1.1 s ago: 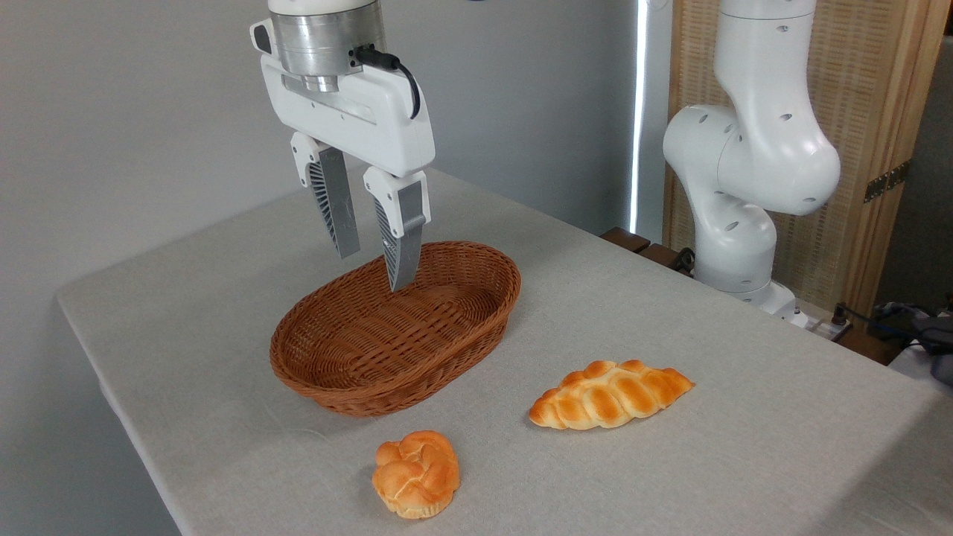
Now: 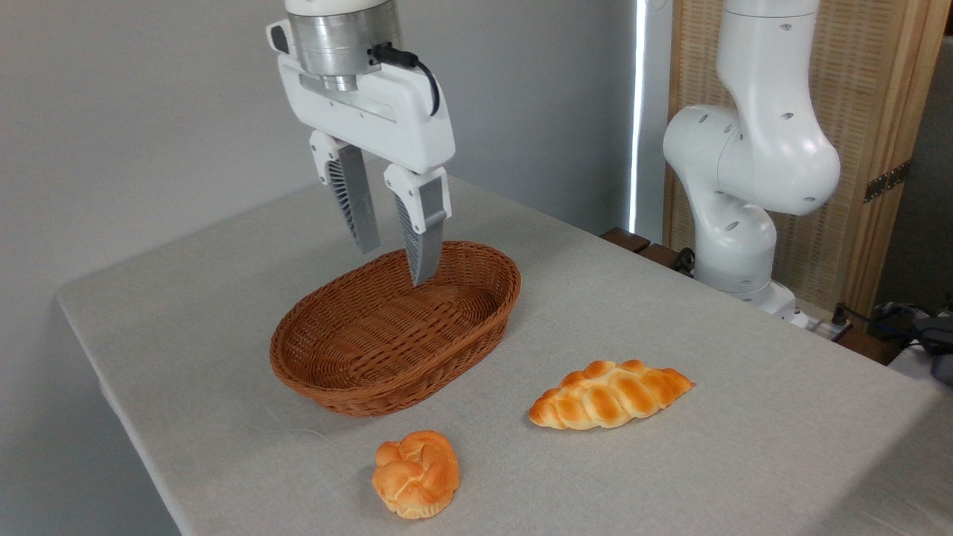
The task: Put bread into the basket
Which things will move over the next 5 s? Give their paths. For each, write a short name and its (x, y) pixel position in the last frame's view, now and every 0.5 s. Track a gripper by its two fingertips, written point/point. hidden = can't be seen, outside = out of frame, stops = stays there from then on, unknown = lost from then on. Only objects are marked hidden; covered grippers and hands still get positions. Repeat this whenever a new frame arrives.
long braided bread: (610, 395) (610, 395) (610, 395) (610, 395) (610, 395) (610, 395) (610, 395) (610, 394) (605, 382) (562, 330) (470, 297)
white robot gripper: (371, 250)/(424, 281) (466, 259)/(505, 298) (545, 274)/(572, 318) (561, 309)/(588, 354) (576, 345)/(604, 389) (580, 363)/(608, 406) (575, 369)/(603, 410) (573, 376)/(598, 412) (575, 371)/(592, 393) (540, 314)/(559, 339) (447, 283)/(473, 305)

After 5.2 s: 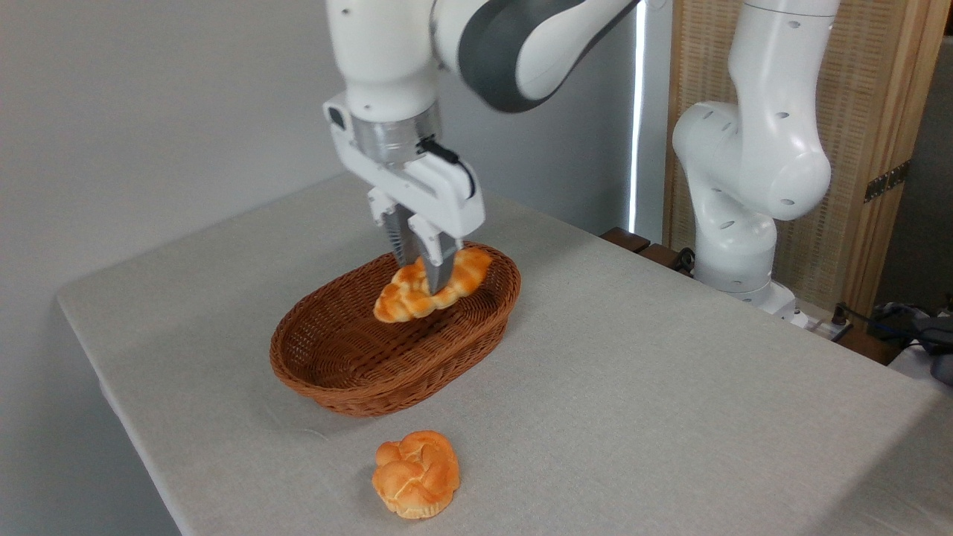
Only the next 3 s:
long braided bread: (433, 284) (426, 302) (420, 319) stops
white robot gripper: (410, 271)/(439, 292) (404, 280)/(438, 302) (398, 288)/(437, 313) (384, 285)/(429, 312) (369, 276)/(419, 305) (359, 269)/(411, 299) (349, 262)/(402, 293)

